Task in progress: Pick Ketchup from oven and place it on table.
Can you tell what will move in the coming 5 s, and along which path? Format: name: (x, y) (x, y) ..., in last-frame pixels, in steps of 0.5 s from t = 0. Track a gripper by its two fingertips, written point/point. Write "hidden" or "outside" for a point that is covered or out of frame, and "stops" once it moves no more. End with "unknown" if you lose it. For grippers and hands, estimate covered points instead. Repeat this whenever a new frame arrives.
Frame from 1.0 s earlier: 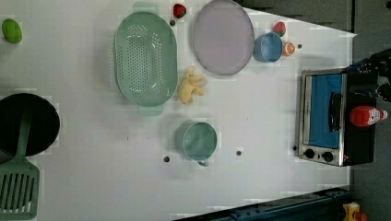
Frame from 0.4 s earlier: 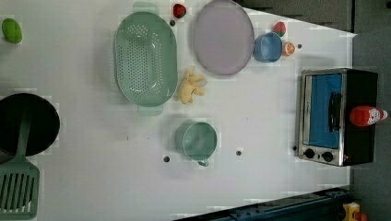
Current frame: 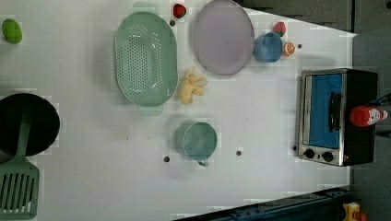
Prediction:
red ketchup bottle: (367, 115) (367, 115) (366, 113) (364, 113) (370, 117) (384, 102) (366, 74) (294, 101) (260, 110) (258, 108) (259, 106)
black robot gripper: (369, 103)/(375, 134) outside (373, 98)/(375, 125) (369, 100)/(374, 123) (372, 105)/(378, 126) outside (364, 62)/(375, 87) (290, 95)/(302, 112) (256, 105)/(268, 119) outside outside

